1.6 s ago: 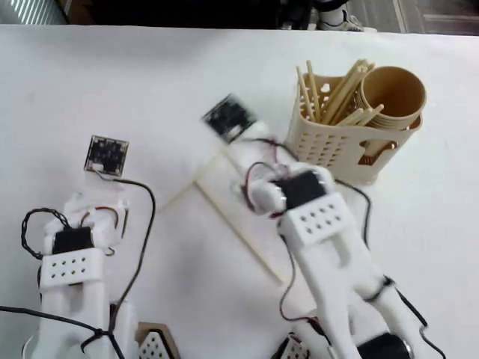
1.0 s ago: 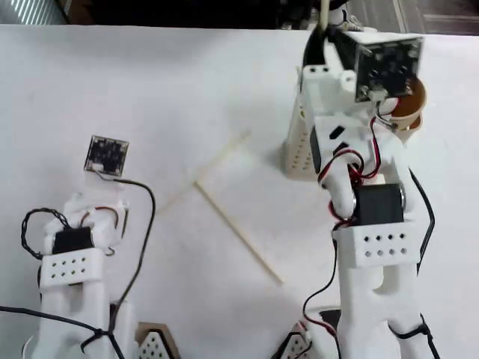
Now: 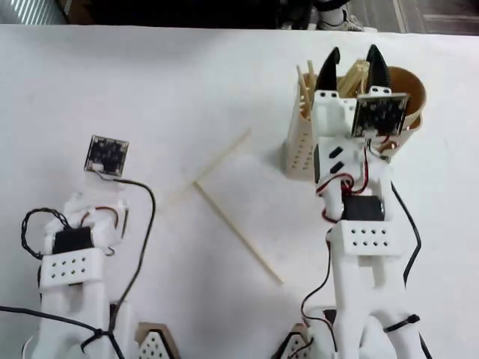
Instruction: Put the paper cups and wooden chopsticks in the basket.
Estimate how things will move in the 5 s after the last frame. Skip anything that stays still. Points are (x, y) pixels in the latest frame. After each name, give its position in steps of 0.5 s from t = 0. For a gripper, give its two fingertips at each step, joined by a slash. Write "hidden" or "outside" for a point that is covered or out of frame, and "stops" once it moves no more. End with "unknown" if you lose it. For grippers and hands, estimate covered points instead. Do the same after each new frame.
wooden chopstick: (335, 111) (334, 115) (332, 119) stops
wooden chopstick: (239, 233) (239, 233) (239, 233) (239, 233) (239, 233) (241, 236) (241, 236) (241, 236) (247, 227) (252, 208) (257, 181)
right gripper: (337, 48)/(373, 46) (289, 132)/(320, 122) (242, 216)/(267, 199) (231, 231)/(253, 213) (228, 228)/(250, 212) (238, 232)/(260, 215) (234, 236)/(256, 219) (210, 226)/(231, 210) (225, 214)/(235, 206) (235, 195)/(241, 190) (242, 170)/(249, 165)

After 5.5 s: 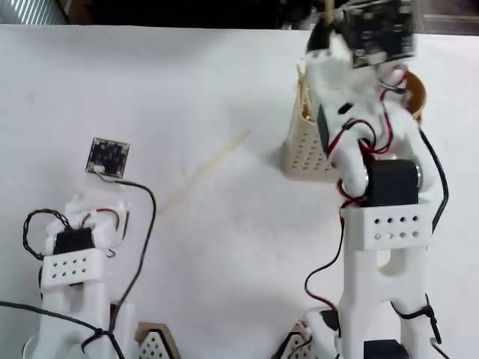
wooden chopstick: (330, 52) (331, 66) (331, 92) (332, 108) stops
wooden chopstick: (203, 173) (203, 173) (203, 173) (203, 173) (203, 173) (203, 173) (203, 167) (202, 136) (202, 111) hidden hidden
left gripper: (105, 225)/(110, 226) (107, 224)/(112, 225) (115, 207)/(121, 209) (140, 186)/(150, 193) (184, 164)/(201, 180) (195, 163)/(210, 177) (205, 157)/(210, 161) (209, 123)/(213, 127) (222, 88)/(227, 91) (273, 46)/(278, 50) (290, 42)/(300, 47)
right gripper: (326, 18)/(334, 17) (332, 31)/(340, 31) (334, 104)/(341, 104) (337, 153)/(343, 153) (340, 162)/(345, 162) stops

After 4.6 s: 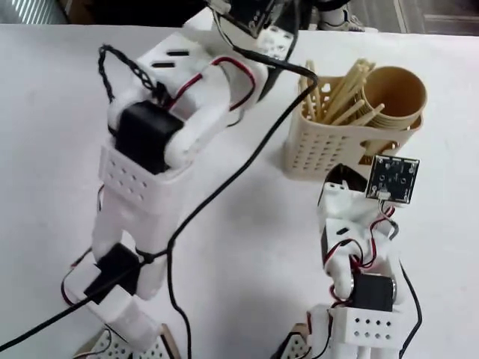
left gripper: (284, 38)/(288, 42) (292, 42)/(303, 49) (300, 47)/(318, 55) (308, 51)/(332, 62) (279, 50)/(297, 62) (230, 52)/(241, 58) (152, 68)/(160, 69) (98, 167)/(105, 166) (111, 180)/(117, 180) (137, 193)/(142, 194) (143, 223)/(149, 225)
right gripper: (338, 165)/(343, 165) (338, 164)/(343, 164) (339, 163)/(344, 163) (339, 162)/(344, 162) (338, 162)/(344, 162) (330, 166)/(335, 166) (312, 170)/(317, 170) (304, 175)/(309, 175) (293, 195)/(298, 194) (289, 220)/(295, 220) (289, 233)/(294, 232)

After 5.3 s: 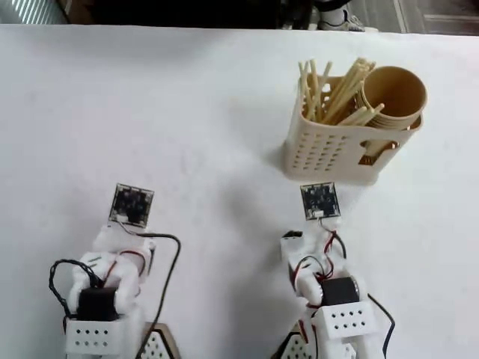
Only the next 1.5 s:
left gripper: (136, 241)/(142, 242) (136, 254)/(142, 255) stops

